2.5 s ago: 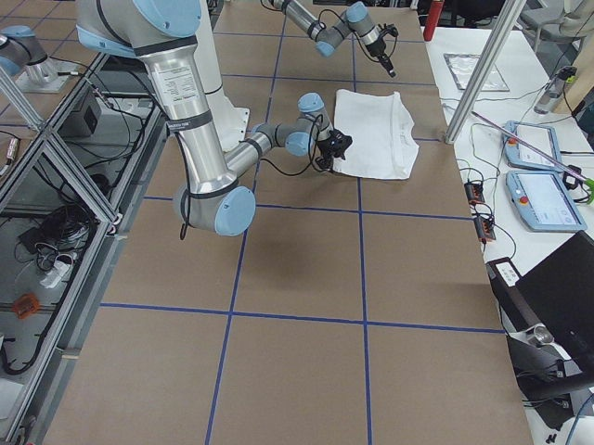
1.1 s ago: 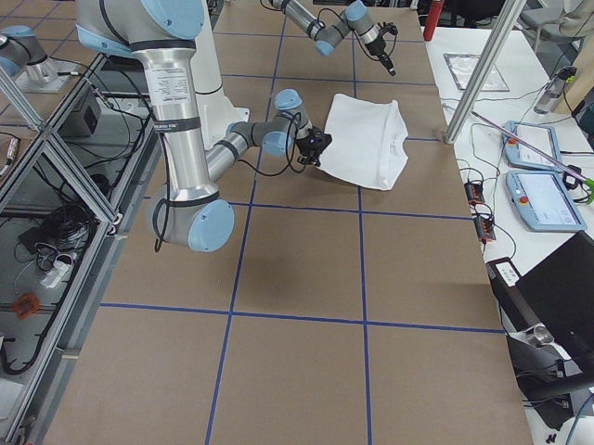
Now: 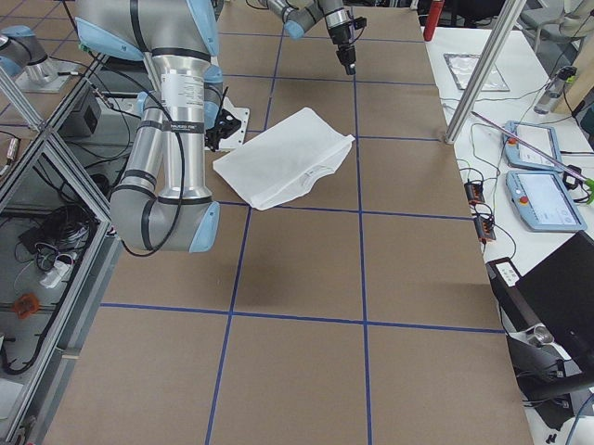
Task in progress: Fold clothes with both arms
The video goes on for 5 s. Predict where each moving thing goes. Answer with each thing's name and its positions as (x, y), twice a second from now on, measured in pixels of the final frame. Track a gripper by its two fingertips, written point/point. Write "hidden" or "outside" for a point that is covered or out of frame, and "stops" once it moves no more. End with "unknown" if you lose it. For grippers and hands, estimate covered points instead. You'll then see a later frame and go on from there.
white garment: (284, 159) (284, 159) (284, 159) (284, 159) (284, 159) (292, 151) (318, 141) (331, 137) (336, 136) stops
robot's left gripper: (350, 75)/(353, 75) (324, 89)/(329, 90) (303, 101)/(310, 104) (296, 109)/(302, 113) (302, 111)/(305, 113) (319, 105)/(319, 105) (356, 99)/(356, 99) (389, 105)/(389, 105) (389, 100)/(392, 101) (372, 76)/(375, 76) (364, 61)/(367, 60)
robot's right gripper: (216, 150)/(215, 151) (241, 137)/(228, 147) (290, 124)/(273, 140) (298, 129)/(283, 145) (299, 130)/(283, 146) (299, 131)/(283, 147) (299, 131)/(283, 147) (300, 129)/(284, 144) (298, 123)/(285, 140) (288, 130)/(286, 145) (281, 138)/(287, 148)

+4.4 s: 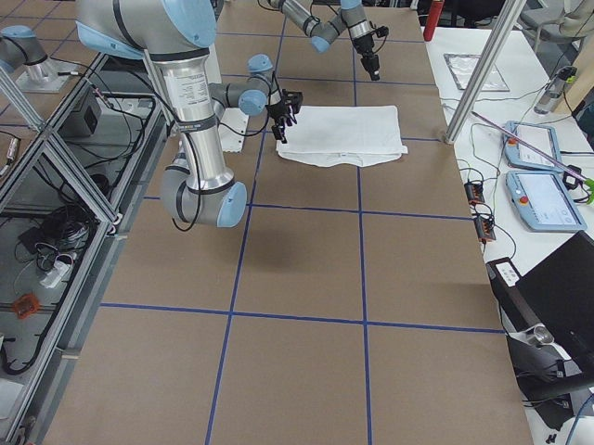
robot's left gripper: (375, 82)/(378, 82) (364, 62)/(367, 61) (363, 60)/(366, 59) (363, 60)/(366, 59) (363, 61)/(366, 60) (363, 60)/(367, 60) (365, 59)/(368, 58) stops
robot's right gripper: (290, 127)/(285, 143) (282, 136)/(287, 147) (278, 146)/(285, 155) (280, 161)/(287, 169) (279, 155)/(283, 166) (289, 136)/(281, 151) (294, 138)/(277, 150) (291, 146)/(276, 155) (290, 149)/(277, 157) stops

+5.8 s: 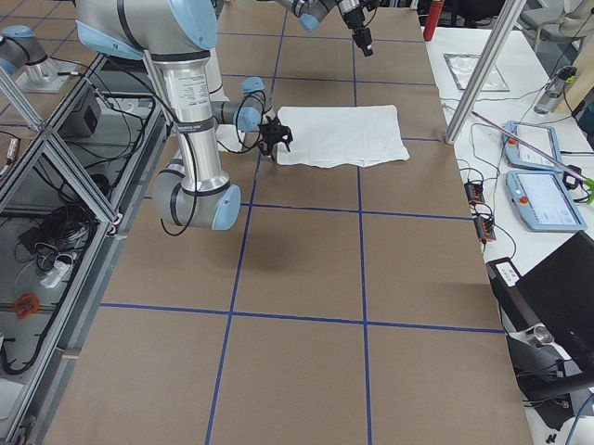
white garment: (342, 135) (342, 135) (342, 135) (342, 135) (339, 137) (335, 139) (334, 139) (334, 139) (330, 139) (327, 139) (324, 139)
robot's left gripper: (368, 57)/(371, 56) (367, 57)/(371, 56) (367, 57)/(371, 56) (363, 59)/(366, 57) (338, 77)/(342, 75) (307, 92)/(312, 91) (282, 103)/(287, 103) (274, 107)/(279, 108) (273, 114)/(278, 115) (275, 114)/(276, 114) (272, 103)/(272, 103)
robot's right gripper: (288, 152)/(274, 160) (286, 155)/(277, 160) (282, 156)/(281, 157) (283, 153)/(282, 153) (278, 153)/(277, 154) (273, 153)/(272, 153) (273, 152)/(272, 153) (273, 152)/(272, 152) (273, 152)/(272, 153) (273, 153)/(272, 153) (261, 145)/(260, 146)

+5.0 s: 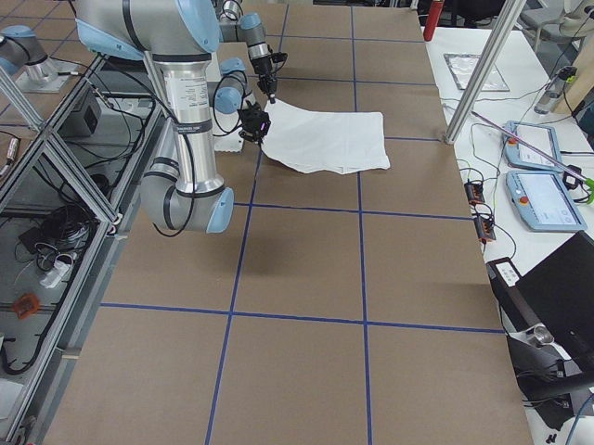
white garment: (324, 139) (325, 139) (326, 140) (333, 141) (338, 141) stops
robot's left gripper: (273, 104)/(273, 104) (274, 90)/(275, 89) (308, 88)/(308, 88) (333, 95)/(333, 95) (351, 102)/(352, 102) (372, 87)/(380, 88) (374, 78)/(380, 80) (367, 52)/(366, 57) (361, 22)/(357, 27) (356, 15)/(351, 20) (353, 15)/(347, 20)
robot's right gripper: (263, 147)/(262, 148) (268, 132)/(267, 132) (298, 128)/(297, 129) (328, 135)/(328, 135) (352, 140)/(351, 140) (381, 145)/(373, 154) (394, 156)/(384, 173) (386, 191)/(381, 213) (380, 217)/(380, 244) (376, 227)/(377, 256) (370, 242)/(369, 271)

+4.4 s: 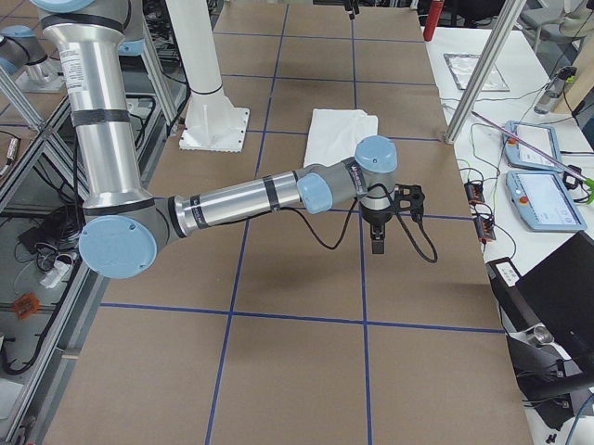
long reacher stick: (540, 152) (540, 152) (540, 152) (540, 152) (540, 151) (541, 150) (542, 148) (543, 145) (545, 144) (548, 152) (548, 166)
robot's left gripper: (357, 15)/(352, 20) (353, 16)/(347, 20) (355, 2)/(349, 9) outside stops
robot's right gripper: (377, 225)/(378, 253) (371, 239)/(370, 268) (369, 243)/(369, 272) (363, 250)/(365, 281) (354, 262)/(356, 293) (344, 273)/(344, 305) (340, 274)/(339, 306) (340, 273)/(338, 305) (336, 273)/(334, 305) (337, 274)/(334, 306) (333, 272)/(328, 305)

